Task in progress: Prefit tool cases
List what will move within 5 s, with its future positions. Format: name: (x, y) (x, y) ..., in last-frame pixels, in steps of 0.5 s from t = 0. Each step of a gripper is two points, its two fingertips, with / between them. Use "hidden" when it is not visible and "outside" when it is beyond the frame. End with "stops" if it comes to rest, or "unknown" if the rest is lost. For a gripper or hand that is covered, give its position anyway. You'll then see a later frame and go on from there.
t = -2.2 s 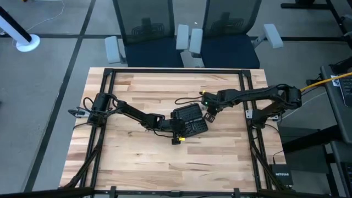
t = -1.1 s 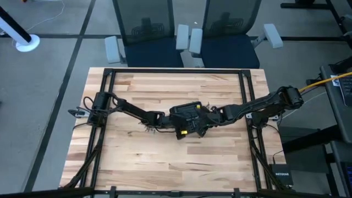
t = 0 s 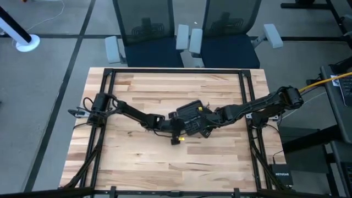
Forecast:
black plastic bit case: (192, 118) (193, 118) (193, 118) (194, 118) (194, 118) (194, 118) (196, 118) (196, 118) (191, 125) (190, 125) (189, 128)
robot's left gripper: (184, 130)/(184, 130) (189, 129)/(189, 129) (197, 128)/(197, 128) (194, 127)/(194, 127) (194, 128)/(194, 128) (194, 128)/(194, 128) (193, 129)/(193, 129) (193, 129)/(193, 129) (195, 126)/(195, 126) (196, 132)/(196, 132) (194, 136)/(194, 136)
robot's right gripper: (204, 127)/(207, 123) (207, 124)/(210, 120) (204, 128)/(207, 123) (204, 125)/(207, 121) (203, 127)/(206, 123) (202, 130)/(204, 127) (204, 130)/(204, 130) (204, 127)/(204, 127) (200, 127)/(200, 127) (201, 125)/(201, 125) (196, 124)/(196, 124)

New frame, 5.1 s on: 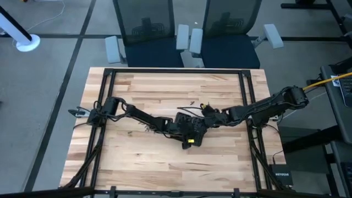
robot's left gripper: (193, 136)/(193, 136) (193, 130)/(193, 130) (182, 127)/(182, 127) (177, 128)/(177, 128) (180, 131)/(180, 131) (185, 127)/(185, 127) (186, 134)/(186, 134) (170, 137)/(170, 137) (169, 145)/(169, 145) (172, 138)/(172, 138) (171, 131)/(171, 131)
robot's right gripper: (199, 122)/(199, 122) (205, 106)/(205, 106) (201, 112)/(205, 109) (195, 131)/(197, 126) (194, 131)/(195, 127) (196, 128)/(197, 123) (200, 116)/(201, 112) (195, 114)/(197, 111) (196, 114)/(198, 111) (198, 117)/(200, 115) (199, 127)/(202, 124)

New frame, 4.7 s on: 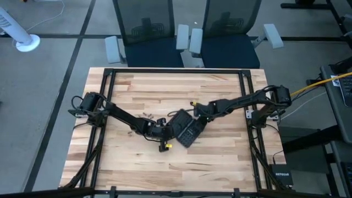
black plastic bit case: (186, 128) (185, 125) (184, 124) (184, 124) (184, 122) (185, 118) (185, 118) (184, 117) (184, 119) stops
robot's left gripper: (172, 134)/(172, 134) (170, 126)/(170, 126) (168, 131)/(168, 131) (179, 134)/(179, 134) (184, 133)/(184, 133) (185, 129)/(185, 129) (185, 129)/(185, 129) (185, 129)/(185, 129) (184, 132)/(184, 132) (183, 135)/(183, 135) (183, 135)/(183, 135)
robot's right gripper: (199, 122)/(201, 119) (199, 128)/(201, 125) (194, 122)/(196, 119) (191, 130)/(191, 125) (194, 131)/(193, 127) (193, 129)/(192, 125) (191, 126)/(191, 122) (192, 127)/(192, 123) (194, 126)/(194, 125) (195, 116)/(195, 116) (204, 110)/(205, 109)

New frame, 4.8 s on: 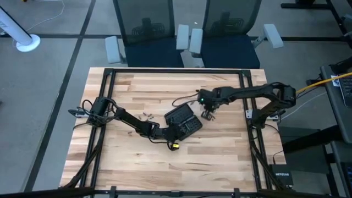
robot's right gripper: (206, 108)/(206, 108) (197, 121)/(198, 115) (192, 126)/(192, 122) (190, 122)/(190, 119) (189, 123)/(189, 120) (191, 121)/(191, 120) (192, 109)/(192, 109) (198, 103)/(198, 102) (195, 110)/(197, 103) (188, 125)/(188, 119) (187, 125)/(188, 121)

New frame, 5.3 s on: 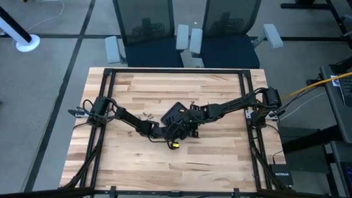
robot's right gripper: (187, 125)/(187, 122) (187, 118)/(187, 118) (202, 101)/(202, 101) (195, 110)/(198, 104) (188, 123)/(188, 118) (188, 123)/(188, 120) (187, 122)/(187, 121) (187, 120)/(187, 120) (202, 101)/(202, 101) (195, 114)/(197, 109) (190, 127)/(190, 122)

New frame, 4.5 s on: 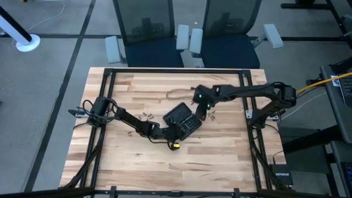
robot's left gripper: (183, 135)/(183, 135) (183, 135)/(183, 135) (183, 135)/(183, 135) (183, 135)/(183, 135) (182, 135)/(182, 135) (182, 136)/(182, 136) (181, 134)/(181, 134) (171, 128)/(171, 128) (159, 119)/(159, 119) (168, 128)/(168, 128) (173, 132)/(173, 132)
robot's right gripper: (195, 114)/(197, 109) (190, 127)/(190, 122) (191, 126)/(189, 121) (189, 128)/(187, 123) (188, 125)/(186, 120) (189, 126)/(188, 122) (190, 121)/(190, 121) (204, 101)/(204, 101) (200, 108)/(201, 104) (193, 121)/(193, 113) (197, 116)/(198, 113)

